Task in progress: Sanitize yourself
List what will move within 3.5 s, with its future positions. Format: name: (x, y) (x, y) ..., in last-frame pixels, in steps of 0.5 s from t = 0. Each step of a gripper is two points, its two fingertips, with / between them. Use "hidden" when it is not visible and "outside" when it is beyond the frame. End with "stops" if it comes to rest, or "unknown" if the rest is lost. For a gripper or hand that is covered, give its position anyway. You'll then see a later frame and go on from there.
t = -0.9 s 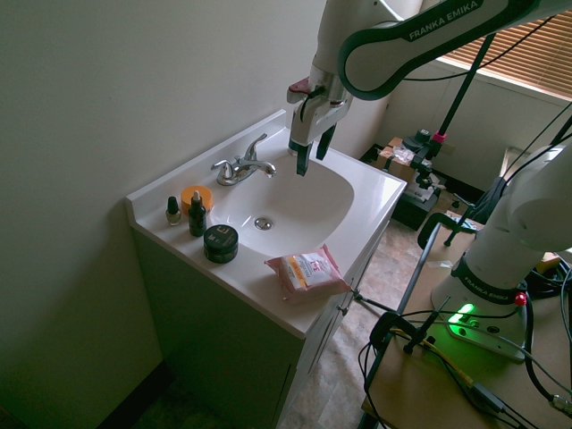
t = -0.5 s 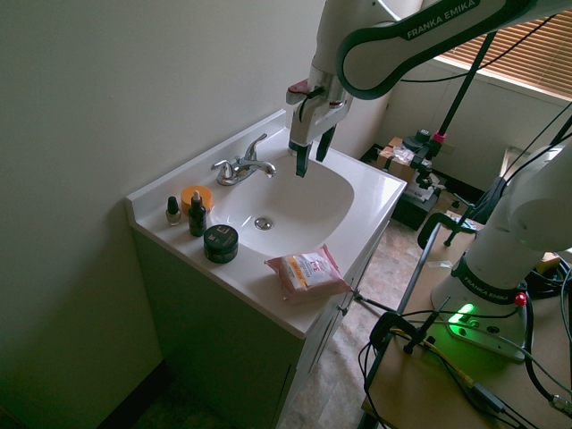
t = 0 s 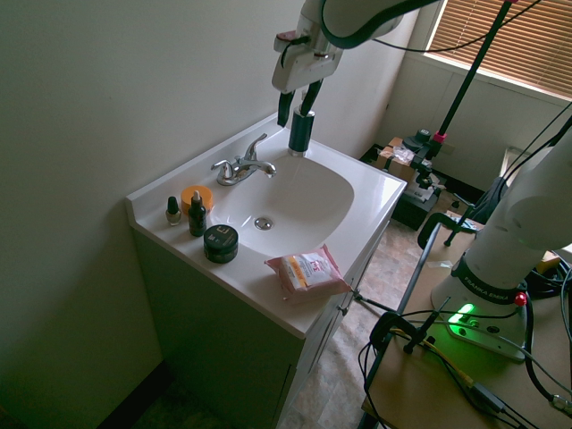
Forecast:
robot gripper: (281, 126)/(303, 114) (276, 88)/(296, 83) (291, 85)/(302, 83) (304, 88)/(308, 87) (308, 92)/(311, 92) (307, 97)/(310, 97) (303, 91)/(305, 91) (296, 80)/(299, 81)

